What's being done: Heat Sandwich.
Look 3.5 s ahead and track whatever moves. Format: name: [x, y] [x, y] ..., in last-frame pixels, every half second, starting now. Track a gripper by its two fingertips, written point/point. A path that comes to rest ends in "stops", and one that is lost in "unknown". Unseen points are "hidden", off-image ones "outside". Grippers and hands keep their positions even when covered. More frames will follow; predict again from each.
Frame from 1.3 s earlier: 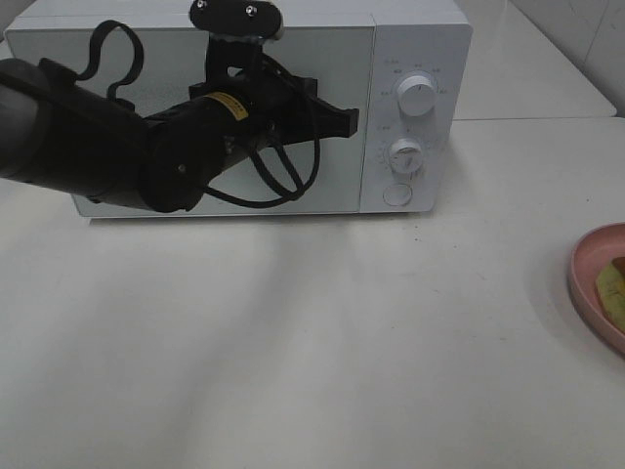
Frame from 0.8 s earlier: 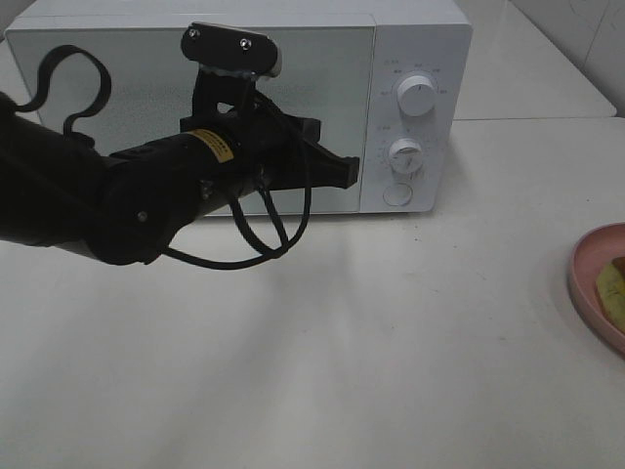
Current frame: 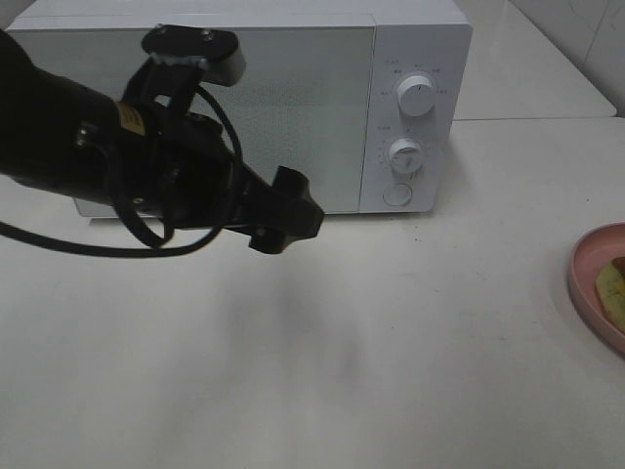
black robot gripper: [317, 227]/[322, 215] [206, 219]/[211, 207] outside outside outside outside outside outside

